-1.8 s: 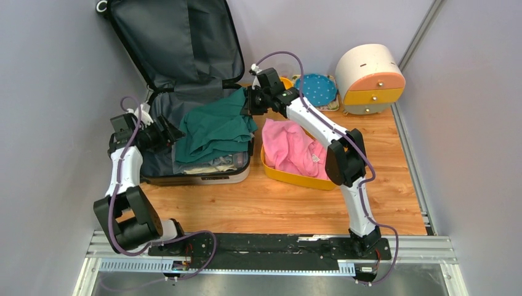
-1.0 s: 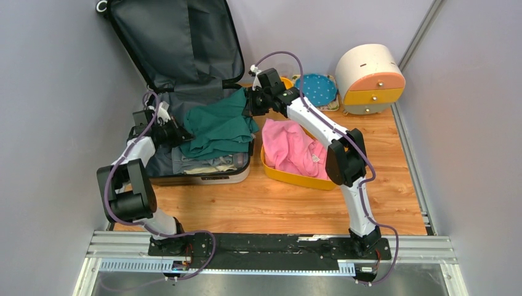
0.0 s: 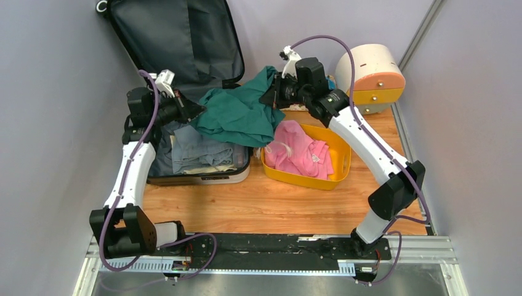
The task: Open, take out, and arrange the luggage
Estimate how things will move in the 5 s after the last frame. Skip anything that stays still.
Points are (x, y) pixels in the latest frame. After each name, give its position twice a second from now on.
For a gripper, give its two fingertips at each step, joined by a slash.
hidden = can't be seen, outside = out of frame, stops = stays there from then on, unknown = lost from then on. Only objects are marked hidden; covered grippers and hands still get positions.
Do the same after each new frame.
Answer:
green garment: (239, 110) (271, 129) (297, 143) (304, 148) (304, 150) stops
folded blue jeans: (203, 148) (203, 148) (203, 148) (203, 148) (203, 148) (203, 148) (202, 147) (192, 143) (203, 145) stops
robot's left gripper: (206, 107)/(206, 107) (230, 116)/(230, 116) (270, 143)/(270, 143) (270, 146)/(279, 150) (221, 125)/(231, 128) (217, 135)/(232, 137) (216, 133)/(228, 134) (207, 134)/(207, 134) (216, 130)/(216, 130) (221, 141)/(222, 141) (216, 148)/(224, 151)
robot's right gripper: (262, 100)/(262, 99) (293, 117)/(293, 117) (331, 149)/(332, 149) (330, 150)/(348, 152) (294, 139)/(311, 128) (290, 161)/(304, 150) (291, 141)/(307, 128) (275, 121)/(293, 113) (234, 131)/(252, 129) (231, 132)/(250, 134) (226, 131)/(244, 135)

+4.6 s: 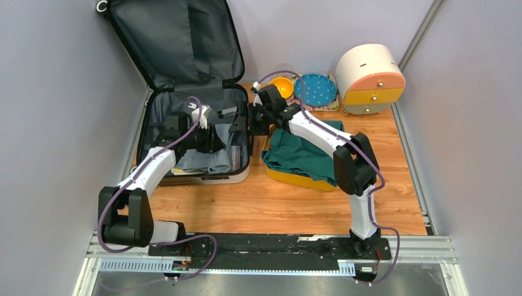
folded blue jeans: (203, 149) (202, 149) (201, 149) (200, 149) (200, 149) (199, 149) (198, 144) (206, 134) (239, 130) (285, 137) (306, 144)
robot's left gripper: (219, 144)/(225, 146) (215, 148)/(223, 150) (208, 144)/(219, 147) (199, 140)/(211, 142) (190, 138)/(204, 137) (183, 136)/(195, 133) (177, 135)/(186, 132) (175, 115)/(184, 123) (166, 96)/(177, 101) (198, 105)/(207, 111) (205, 113)/(214, 118)
robot's right gripper: (229, 132)/(247, 135) (226, 132)/(244, 134) (213, 125)/(232, 128) (213, 135)/(234, 138) (212, 134)/(230, 137) (216, 135)/(216, 135) (208, 133)/(208, 132) (208, 126)/(208, 125) (244, 106)/(245, 105) (287, 127)/(288, 127) (321, 132)/(321, 132)

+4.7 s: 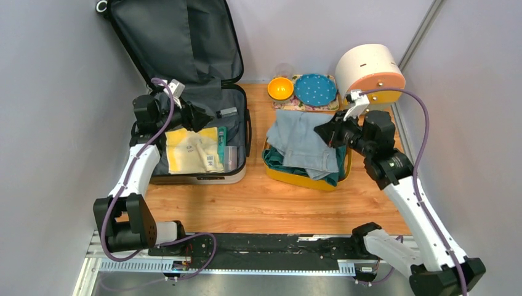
robot's left gripper: (205, 111)/(214, 116) (205, 118)/(214, 124) (190, 132)/(204, 134) (194, 130)/(204, 135) (208, 127)/(213, 136) (216, 134)/(218, 141) (212, 133)/(212, 133) (212, 125)/(212, 125) (214, 118)/(217, 124) (215, 114)/(219, 123) (219, 123)/(219, 124)
robot's right gripper: (314, 129)/(315, 129) (327, 134)/(328, 134) (319, 138)/(337, 139) (321, 123)/(340, 117) (313, 122)/(329, 115) (311, 119)/(327, 113) (303, 119)/(318, 112) (297, 119)/(310, 112) stops

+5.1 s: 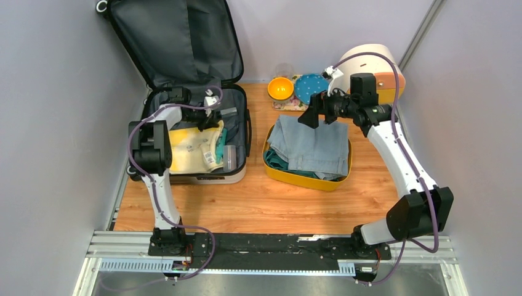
yellow towel: (195, 149) (204, 132) (223, 131) (235, 137) (251, 140) (254, 141) (253, 140) (271, 131) (306, 151) (301, 156) (305, 152)
robot's left gripper: (219, 125)/(219, 125) (218, 102)/(218, 102) (241, 112)/(241, 112) (240, 106)/(245, 120) (228, 133)/(232, 148) (236, 139)/(240, 151) (238, 141)/(238, 141) (242, 97)/(242, 97) (268, 131)/(268, 131) (281, 129)/(281, 129) (282, 119)/(284, 122)
robot's right gripper: (299, 120)/(313, 112) (273, 119)/(286, 106) (238, 123)/(247, 104) (247, 118)/(247, 117) (270, 128)/(270, 128) (272, 133)/(272, 132) (273, 131)/(273, 131) (300, 111)/(300, 111) (335, 139)/(335, 139) (336, 134)/(336, 134) (335, 131)/(344, 125)

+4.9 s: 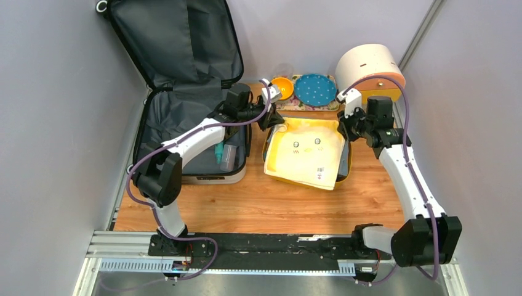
folded blue jeans: (310, 146) (310, 146) (310, 150) (310, 150) (310, 150) (310, 150) (312, 152) (317, 156) hidden hidden hidden
yellow towel: (305, 152) (305, 150) (303, 153) (305, 155) (307, 156) (308, 157) (309, 158) (316, 162) (345, 167) (374, 173) (395, 177)
yellow plastic basket: (307, 157) (307, 157) (307, 157) (307, 156) (308, 156) (308, 155) (310, 157) (318, 160) (349, 167) (380, 174) (403, 180)
robot's left gripper: (284, 120)/(284, 120) (254, 110)/(263, 120) (249, 123)/(256, 134) (284, 117)/(289, 126) (281, 131)/(285, 138) (268, 115)/(275, 124) (234, 122)/(244, 130) (235, 124)/(244, 131) (241, 118)/(249, 124) stops
robot's right gripper: (338, 129)/(341, 127) (324, 119)/(339, 105) (303, 137)/(309, 131) (321, 128)/(330, 121) (327, 157)/(335, 151) (319, 138)/(330, 125) (297, 132)/(306, 120) (324, 136)/(324, 135) (400, 155)/(401, 155) (410, 146)/(429, 140) (339, 147)/(351, 134)

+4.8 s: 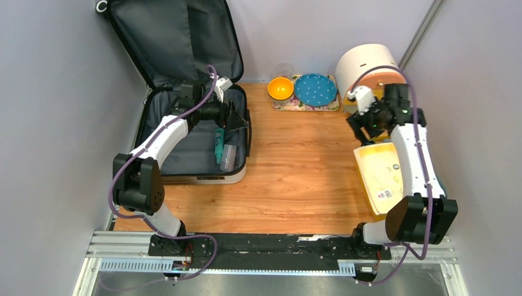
yellow towel: (394, 177) (398, 178) (402, 180) stops
yellow plastic basket: (401, 179) (405, 181) (409, 183) stops
grey-green drawer: (367, 109) (367, 109) (367, 109) (367, 109) (367, 109) (367, 109) (367, 109) (367, 109) (364, 115) (363, 120) (364, 121)
robot's left gripper: (241, 119)/(249, 125) (239, 121)/(247, 128) (236, 122)/(245, 129) (227, 109)/(238, 113) (230, 114)/(239, 117) (231, 114)/(239, 117) (231, 112)/(240, 115) (231, 112)/(240, 115) (232, 113)/(240, 116) stops
robot's right gripper: (358, 137)/(373, 125) (346, 156)/(357, 145) (362, 130)/(383, 122) (356, 101)/(373, 103) (367, 106)/(376, 111) (365, 110)/(371, 114) (365, 108)/(370, 112) (365, 110)/(367, 112) (364, 122)/(367, 124) (366, 127)/(372, 131) (365, 124)/(373, 129)

